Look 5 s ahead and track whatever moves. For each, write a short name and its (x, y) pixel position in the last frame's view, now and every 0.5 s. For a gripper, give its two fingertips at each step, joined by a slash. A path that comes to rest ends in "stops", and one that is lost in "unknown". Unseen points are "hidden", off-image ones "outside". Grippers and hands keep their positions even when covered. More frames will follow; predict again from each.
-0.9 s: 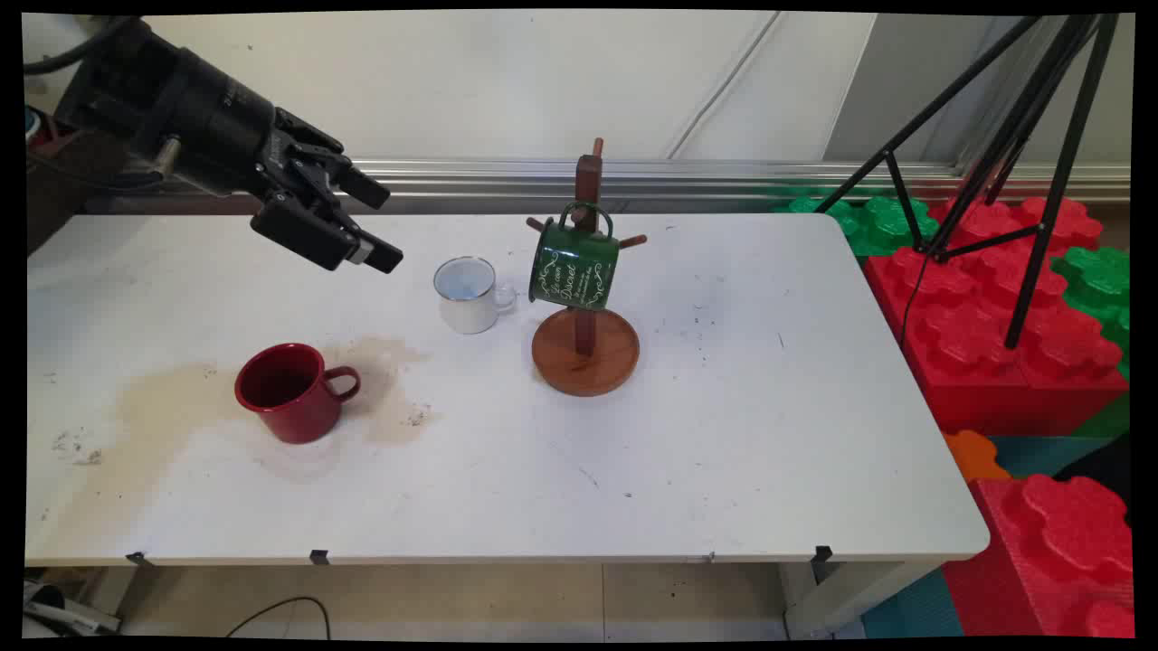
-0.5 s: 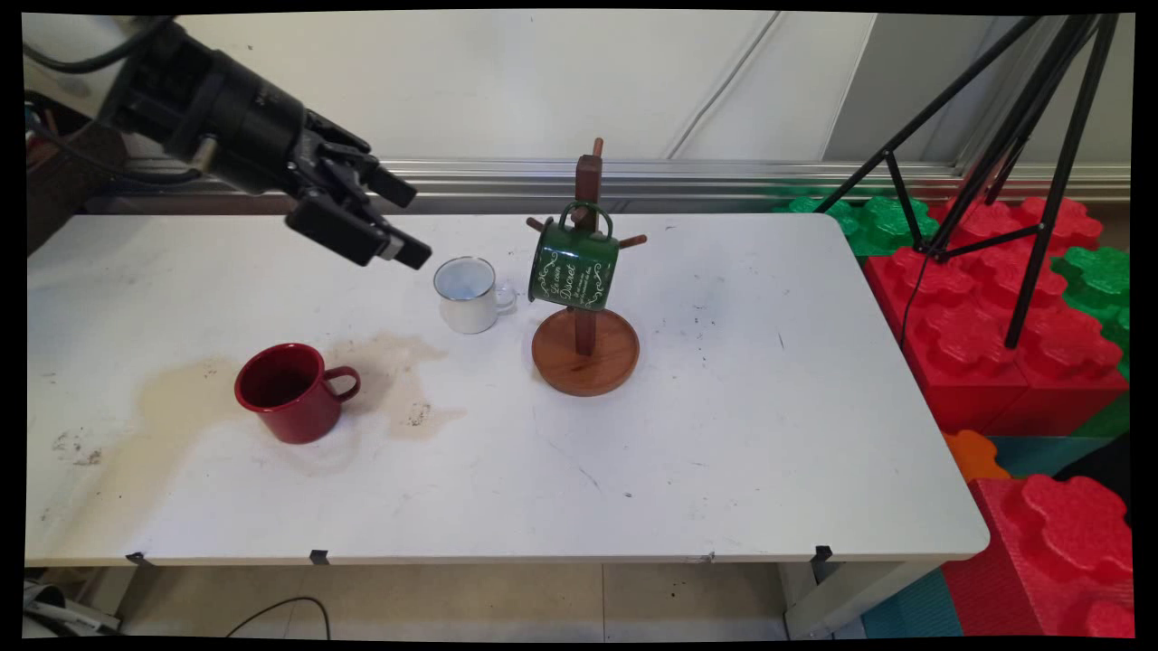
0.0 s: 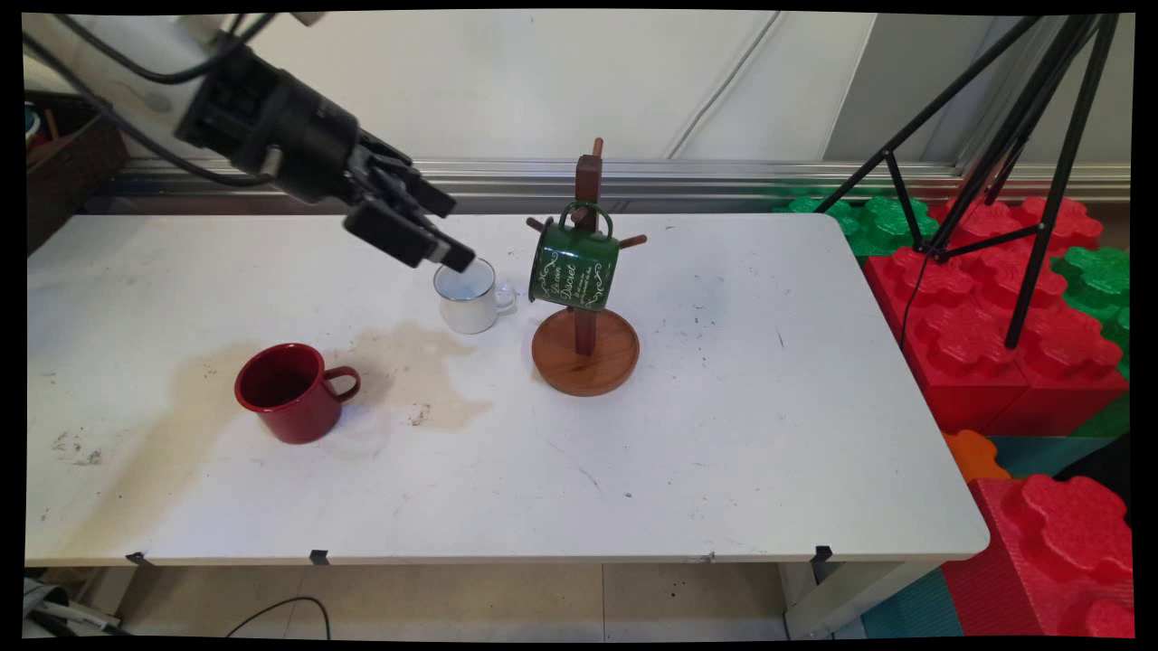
green mug with white lettering: (574, 262) (574, 262) (574, 262) (574, 262) (580, 259) (584, 257) (584, 252) (578, 256) (559, 277) (490, 282) (410, 257)
black robot gripper: (470, 262)/(451, 208) (516, 276)/(496, 228) (553, 291)/(536, 247) (569, 297)/(554, 254) (580, 292)/(571, 271) (579, 288)/(574, 275) (579, 283)/(574, 270) (571, 287)/(565, 274) (548, 311)/(545, 297) (479, 318)/(477, 303) (398, 293)/(399, 280)

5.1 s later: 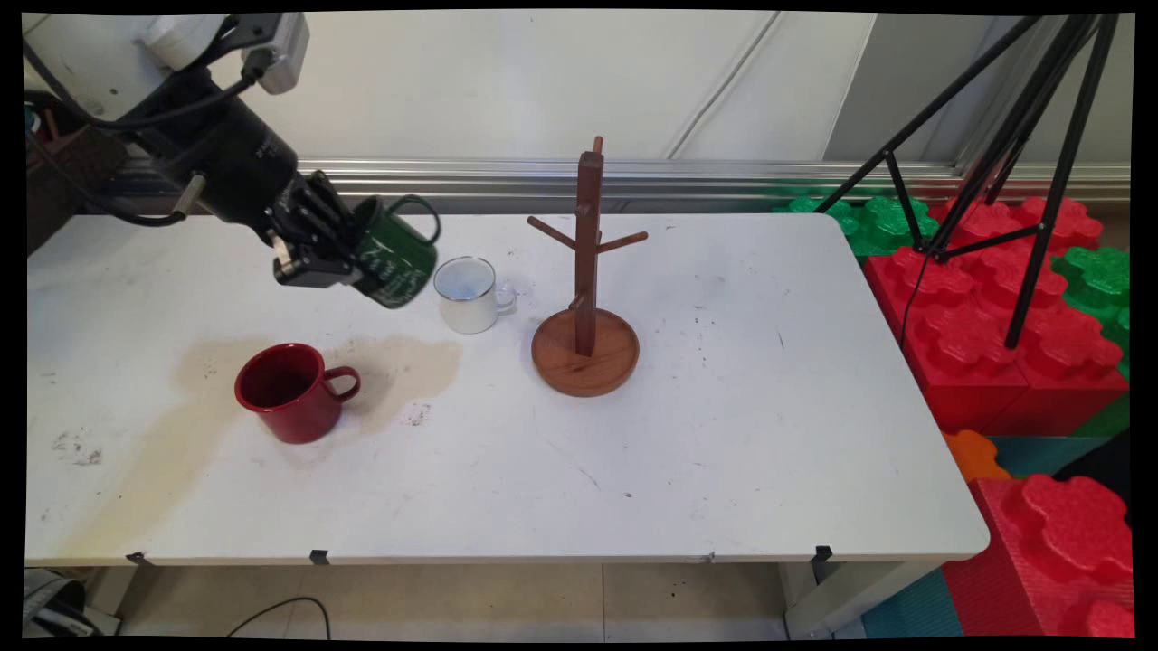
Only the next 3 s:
green mug with white lettering: (389, 250) (356, 239) (331, 240) (343, 260) (356, 277) (370, 283) (384, 290)
black robot gripper: (376, 286)/(378, 273) (343, 272)/(345, 261) (320, 269)/(322, 259) (332, 287)/(334, 276) (347, 302)/(349, 291) (360, 312)/(361, 298) (373, 322)/(372, 305)

